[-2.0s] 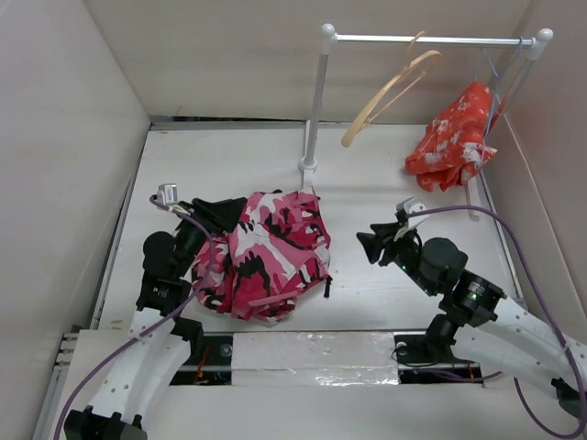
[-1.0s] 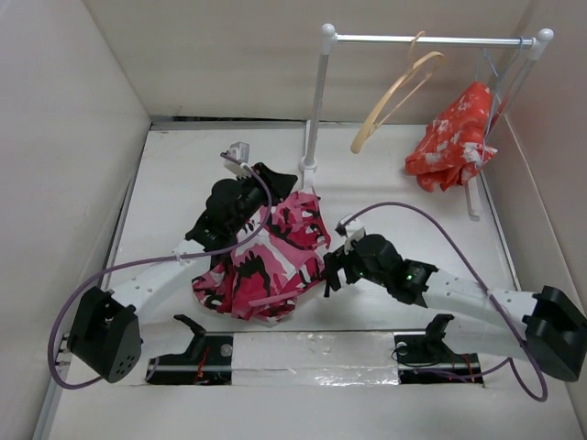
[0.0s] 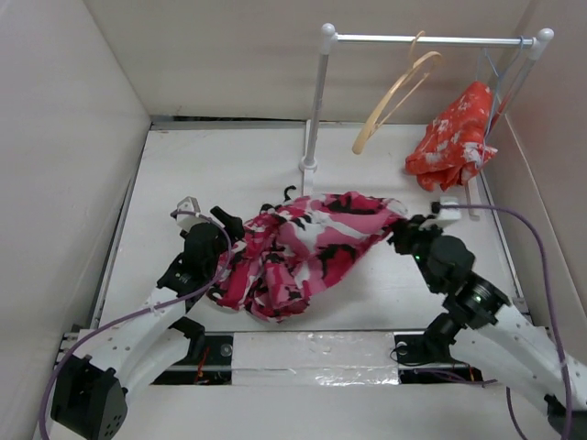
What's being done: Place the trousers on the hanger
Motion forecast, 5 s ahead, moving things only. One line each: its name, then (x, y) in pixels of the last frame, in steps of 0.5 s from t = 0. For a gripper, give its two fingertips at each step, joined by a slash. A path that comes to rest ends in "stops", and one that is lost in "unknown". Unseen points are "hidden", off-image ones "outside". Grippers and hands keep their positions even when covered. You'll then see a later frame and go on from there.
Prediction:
pink camouflage trousers: (298, 248) (322, 263) (319, 263) (301, 248) (284, 210) (300, 205) (308, 236) (309, 242) (311, 239) (304, 236) (298, 235)
robot's left gripper: (219, 231)/(238, 219) (223, 255)/(243, 242) (233, 257)/(239, 253) (228, 167)/(230, 164) (175, 78)/(179, 76) (266, 177)/(285, 173) (189, 218)/(203, 200) (183, 238)/(193, 217) (180, 176)/(181, 174) (155, 145)/(159, 138) (164, 188)/(172, 175)
robot's right gripper: (393, 219)/(394, 219) (427, 234)/(427, 234) (413, 235)/(414, 235) (407, 235)/(408, 235) (408, 232)/(409, 232) (413, 237)/(414, 237) (407, 237)/(407, 237) (405, 238)/(405, 238) (417, 233)/(417, 233) (433, 236)/(434, 236) (434, 235)/(434, 236)

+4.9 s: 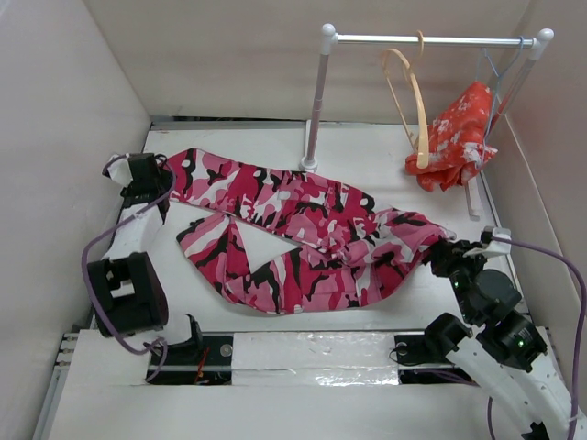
pink camouflage trousers: (298, 235) (295, 235) (295, 235) (295, 235) (293, 214) (297, 222) (296, 229) (293, 231) stops
robot's left gripper: (158, 193)/(167, 177) (229, 211)/(232, 209) (197, 260)/(210, 243) (197, 261)/(199, 259) (119, 174)/(120, 171) (136, 205)/(138, 202) (160, 222)/(171, 204) (179, 210)/(181, 208) (196, 204)/(206, 197) (204, 211)/(212, 206) (203, 191)/(205, 189)
robot's right gripper: (434, 236)/(434, 236) (429, 236)/(429, 236) (420, 238)/(420, 238) (416, 238)/(416, 238) (429, 233)/(429, 233) (439, 235)/(440, 235) (438, 236)/(438, 236) (424, 237)/(424, 237) (416, 236)/(417, 236) stops

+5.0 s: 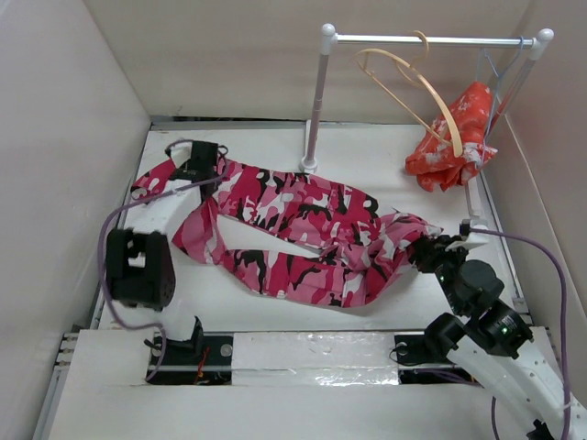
pink camouflage trousers: (291, 230) (275, 221) (293, 233) (309, 236) (329, 244) (325, 241) (309, 224) (310, 229) (323, 262) stops
robot's left gripper: (203, 191)/(205, 189) (134, 225)/(136, 221) (156, 251)/(157, 248) (107, 194)/(108, 191) (140, 205)/(141, 202) (149, 180)/(150, 177) (103, 172)/(105, 169) (122, 193)/(123, 190) (125, 243)/(137, 221) (162, 181)/(178, 166) (201, 174)/(222, 166)
robot's right gripper: (416, 235)/(416, 235) (425, 238)/(425, 238) (425, 240)/(426, 240) (517, 236)/(517, 236) (504, 258)/(505, 258) (497, 253)/(497, 253) (369, 158)/(369, 158) (504, 237)/(504, 238) (488, 250)/(502, 259) (485, 236)/(485, 236) (431, 238)/(437, 237)

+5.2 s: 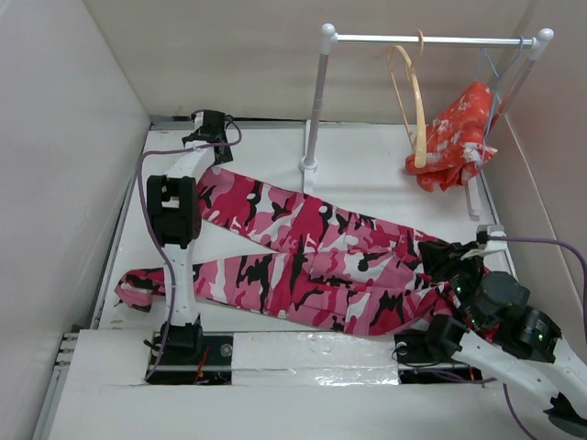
pink camouflage trousers: (324, 266) (324, 266) (308, 262) (300, 259) (296, 257) (293, 258) (293, 258) (294, 255) (295, 251) stops
robot's left gripper: (198, 168)/(220, 162) (208, 168)/(215, 167) (152, 171)/(154, 169) (146, 149)/(148, 147) (143, 148)/(152, 137) (210, 123)/(224, 113) (302, 187)/(316, 184) (317, 223)/(332, 224) (304, 224)/(320, 224) (273, 219)/(293, 215) (217, 232)/(230, 221)
robot's right gripper: (420, 240)/(425, 240) (394, 237)/(405, 236) (361, 226)/(377, 224) (350, 209)/(368, 207) (340, 214)/(361, 210) (421, 202)/(421, 202) (439, 211)/(458, 227) (433, 206)/(445, 217) (448, 189)/(448, 189) (443, 177)/(459, 192) (383, 218)/(383, 218)

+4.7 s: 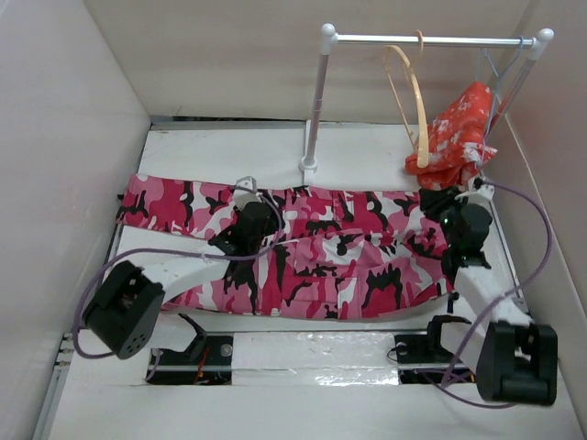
pink camouflage trousers: (295, 249) (295, 249) (295, 249) (295, 248) (295, 247) (295, 247) (298, 245) (310, 236) stops
robot's left gripper: (265, 215)/(279, 211) (208, 250)/(223, 235) (218, 264)/(230, 251) (237, 229)/(244, 223) (217, 219)/(224, 213) (203, 209)/(211, 202) (206, 208)/(215, 201) (212, 219)/(221, 212) (204, 243)/(216, 227) (207, 216)/(217, 203) (207, 224)/(218, 210)
robot's right gripper: (423, 189)/(426, 190) (349, 237)/(352, 235) (319, 245)/(328, 238) (333, 230)/(344, 224) (302, 242)/(303, 240) (226, 260)/(236, 243) (222, 261)/(222, 261) (262, 209)/(262, 209) (301, 233)/(301, 233) stops

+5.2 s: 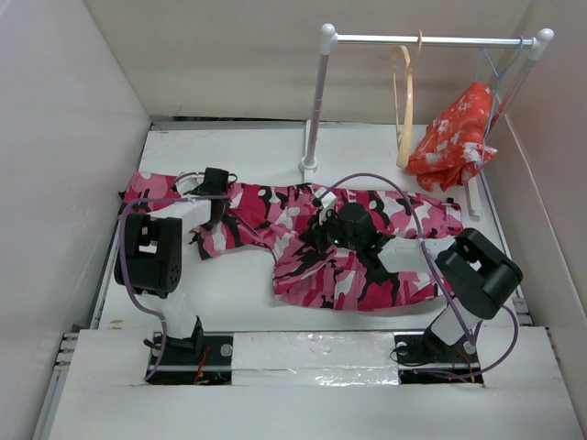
pink camouflage trousers: (314, 236) (314, 236) (314, 236) (314, 236) (313, 235) (311, 233) (305, 238) stops
robot's left gripper: (209, 222)/(218, 211) (205, 217)/(206, 215) (203, 216)/(212, 205) (203, 217)/(208, 212) (198, 200)/(199, 198) (193, 160)/(195, 158) (166, 180)/(167, 178) (165, 168)/(167, 166) (203, 206)/(205, 205) (198, 200)/(201, 198) (204, 200)/(207, 199)
robot's right gripper: (298, 236)/(298, 236) (298, 236)/(300, 235) (299, 232)/(302, 229) (303, 232)/(306, 229) (308, 226)/(311, 223) (313, 221)/(318, 216) (310, 242)/(318, 233) (348, 242)/(348, 242) (276, 268)/(279, 263) (238, 269)/(246, 260) (239, 267)/(252, 255)

